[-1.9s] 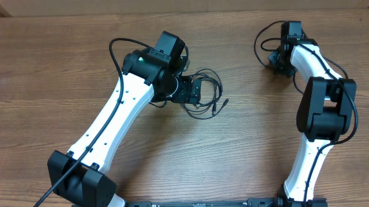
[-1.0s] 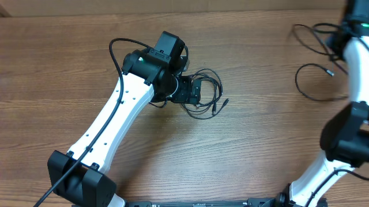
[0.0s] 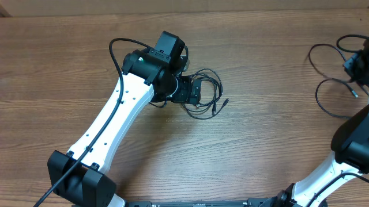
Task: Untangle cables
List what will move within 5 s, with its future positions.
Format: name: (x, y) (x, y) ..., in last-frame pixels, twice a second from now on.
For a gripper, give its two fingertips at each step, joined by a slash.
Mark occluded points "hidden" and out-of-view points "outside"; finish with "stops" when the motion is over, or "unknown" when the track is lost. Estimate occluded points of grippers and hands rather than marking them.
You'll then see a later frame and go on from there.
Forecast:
black cable with silver plug: (340, 82) (334, 81) (334, 81) (334, 81) (334, 81) (329, 74) (323, 59) (323, 44) (322, 51) stops
robot's right gripper: (357, 78)/(361, 81) (352, 74)/outside (361, 96)/outside (353, 109)/outside (349, 116)/(357, 127) (344, 108)/(344, 108) (346, 86)/(346, 86) (357, 51)/(359, 58) (342, 52)/(355, 75) (302, 51)/(321, 70) (288, 29)/(312, 39)

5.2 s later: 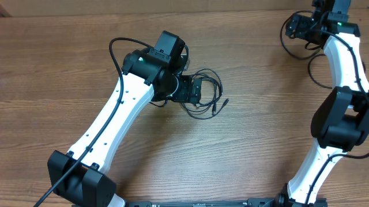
robot's right gripper: (288, 27)/(313, 32) (282, 37)/(303, 40) (281, 50)/(294, 52) (287, 52)/(287, 52) (307, 29)/(307, 29) (343, 54)/(359, 64) (368, 86)/outside (355, 88)/(364, 100) (355, 87)/(360, 94) (353, 87)/(357, 93) (352, 87)/(352, 87)

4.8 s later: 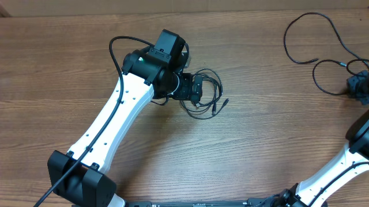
black cable with silver plug: (326, 55) (322, 50) (317, 45) (313, 40) (313, 41) (314, 42) (314, 43) (314, 43) (312, 41) (311, 38) (310, 37)
robot's right gripper: (354, 89)/(354, 90) (347, 71)/(347, 71) (344, 54)/(344, 54) (310, 40)/(319, 52) (312, 55)/(326, 72) (321, 48)/(337, 65) (345, 56)/(362, 72) (336, 64)/(346, 75) (329, 63)/(329, 63) (322, 40)/(323, 42) (316, 55)/(326, 70)

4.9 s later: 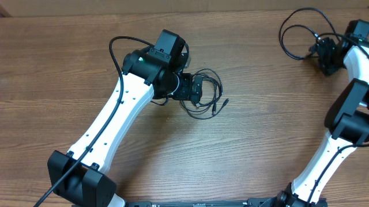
black cable with silver plug: (310, 37) (310, 37) (310, 37) (310, 37) (310, 37) (310, 37) (310, 37) (313, 38) (317, 41) stops
robot's left gripper: (172, 93)/(201, 94) (170, 96)/(199, 97) (156, 92)/(186, 91) (153, 94)/(184, 93) (152, 93)/(183, 93) (149, 91)/(180, 91) (150, 89)/(181, 88) stops
robot's right gripper: (312, 52)/(321, 67) (342, 47)/(357, 70) (332, 41)/(347, 66) (314, 42)/(331, 59) (306, 61)/(318, 72) (312, 56)/(319, 63) (317, 53)/(324, 60) (323, 57)/(323, 57) (342, 37)/(360, 55) (290, 29)/(310, 39) (275, 41)/(291, 46)

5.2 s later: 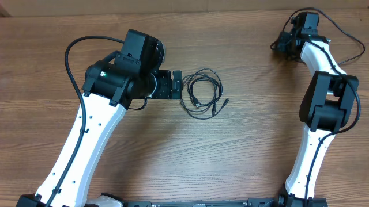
black cable with silver plug: (319, 42) (320, 49) (313, 61) (313, 61) (313, 61) (313, 61) (308, 53) (308, 45) stops
robot's right gripper: (278, 43)/(288, 46) (279, 52)/(279, 52) (270, 56)/(282, 59) (323, 57)/(338, 73) (341, 79)/(354, 99) (326, 81)/(334, 93) (314, 72)/(322, 80) (321, 52)/(329, 61) (307, 59)/(323, 78) (292, 62)/(301, 73) (295, 55)/(303, 65)

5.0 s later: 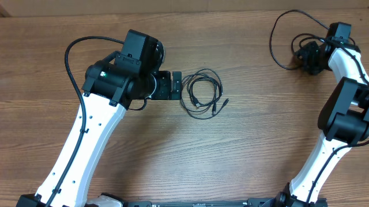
robot's right gripper: (295, 55)/(303, 65) (293, 48)/(302, 60) (293, 40)/(309, 58) (286, 44)/(301, 62) (270, 47)/(282, 65) (273, 38)/(285, 56) (286, 37)/(300, 57) (321, 46)/(333, 69) (313, 50)/(325, 72) (309, 50)/(320, 72) (309, 40)/(320, 61)

